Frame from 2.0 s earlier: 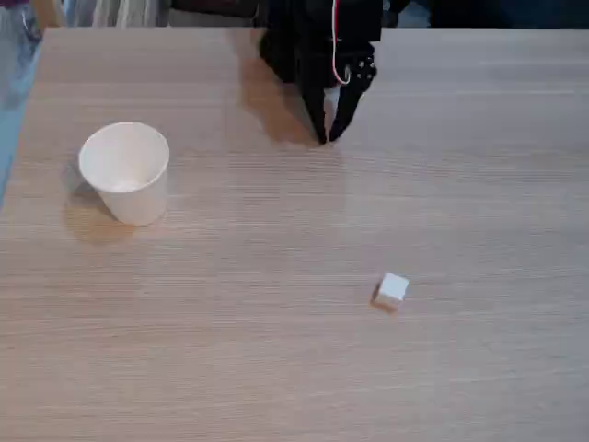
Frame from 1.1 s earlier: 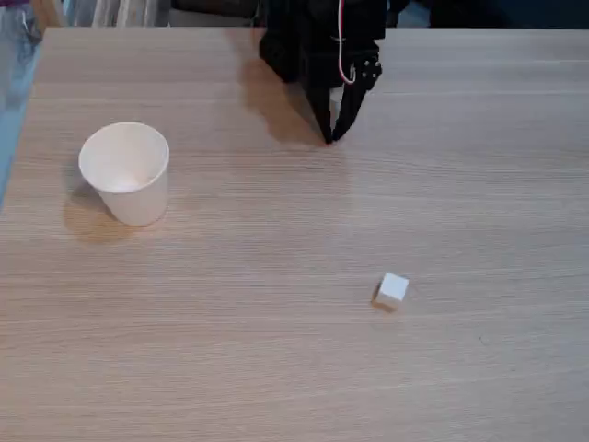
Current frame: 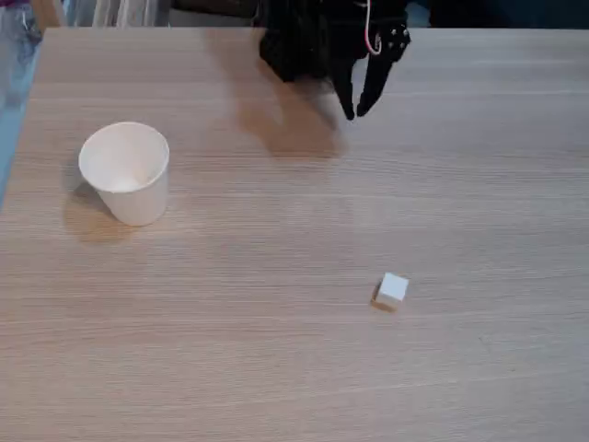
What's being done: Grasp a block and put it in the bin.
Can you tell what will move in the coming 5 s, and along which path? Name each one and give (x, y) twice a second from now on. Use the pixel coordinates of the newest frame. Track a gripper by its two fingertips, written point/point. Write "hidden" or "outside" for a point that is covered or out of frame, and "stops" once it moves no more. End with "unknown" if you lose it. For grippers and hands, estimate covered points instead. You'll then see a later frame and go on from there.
gripper: (353, 119)/(357, 118) (378, 133)/(398, 128) (398, 138)/(421, 128) (402, 174)/(427, 163) (410, 202)/(436, 191) (403, 236)/(432, 227) (403, 264)/(436, 255) (393, 278)/(428, 271) (376, 288)/(415, 283) (375, 290)/(415, 286) (377, 285)/(417, 281)

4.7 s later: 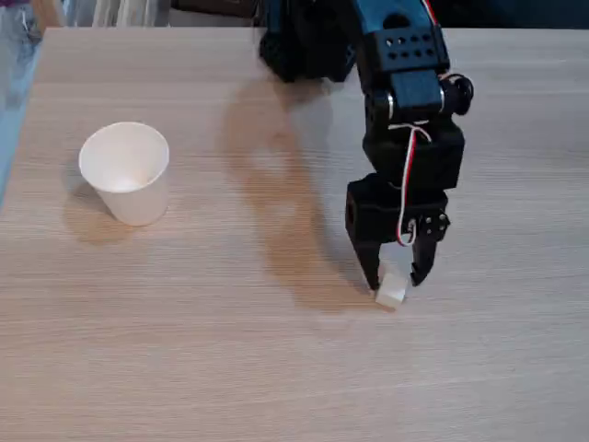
small white cube: (392, 290) (392, 290) (393, 291) (386, 293) (383, 284) (317, 248) (234, 206) (152, 164) (121, 141) (125, 159) (121, 187)
gripper: (376, 290)/(416, 286) (377, 286)/(416, 282) (375, 297)/(414, 293) (369, 302)/(402, 299) (368, 299)/(385, 298) (366, 250)/(384, 249) (261, 220)/(281, 222) (146, 166)/(163, 174) (109, 140)/(123, 150) (123, 143)/(143, 157) (125, 147)/(153, 165)

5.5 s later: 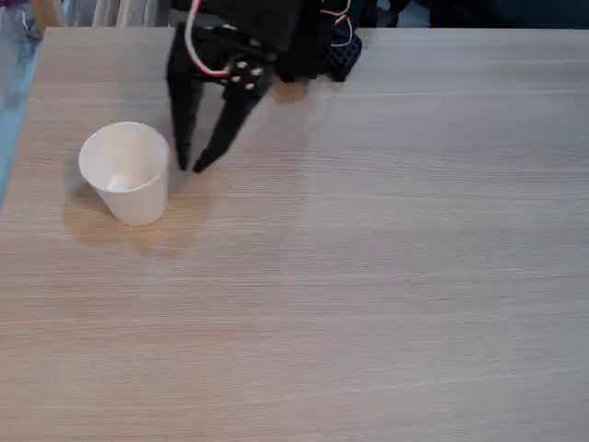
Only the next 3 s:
gripper: (188, 172)/(194, 174) (314, 163)/(314, 163) (341, 141)/(341, 141) (332, 141)/(332, 141) (335, 150)/(335, 150) (329, 142)/(333, 141) (329, 142)/(336, 141)

